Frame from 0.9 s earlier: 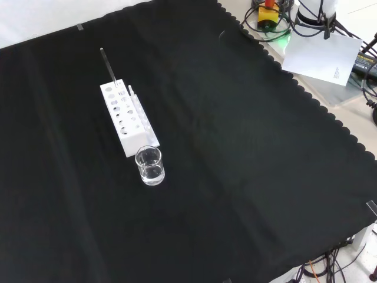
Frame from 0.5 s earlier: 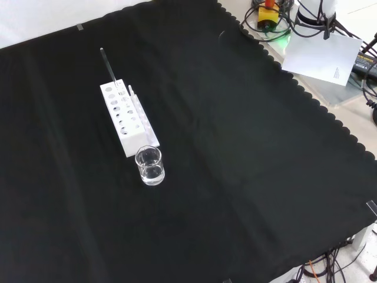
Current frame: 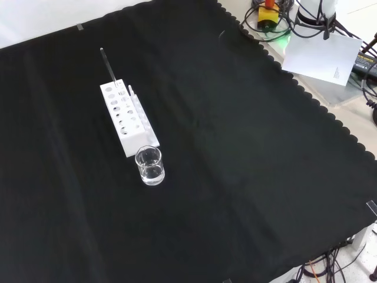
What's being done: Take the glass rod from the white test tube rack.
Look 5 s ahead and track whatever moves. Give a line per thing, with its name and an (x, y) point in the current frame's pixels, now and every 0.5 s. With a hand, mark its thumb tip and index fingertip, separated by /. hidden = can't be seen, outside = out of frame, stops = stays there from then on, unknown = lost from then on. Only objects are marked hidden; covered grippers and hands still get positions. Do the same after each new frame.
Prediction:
white and black robot hand: outside outside outside outside (107, 2)/(62, 0) (96, 21)/(50, 12) (103, 31)/(58, 23) (112, 37)/(70, 32) (108, 39)/(74, 41) (108, 42)/(76, 45) (108, 46)/(79, 50)

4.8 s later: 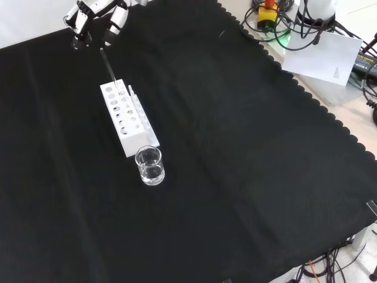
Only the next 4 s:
glass rod: (114, 78) (114, 78) (114, 78) (114, 78) (115, 78) (116, 78) (113, 72) (109, 56) (107, 44)
white and black robot hand: (107, 44)/(77, 48) (110, 50)/(83, 54) (112, 55)/(90, 58) (113, 57)/(97, 60) (112, 57)/(101, 60) (111, 57)/(104, 59) (108, 48)/(100, 50) (106, 30)/(97, 32) (105, 12)/(95, 14)

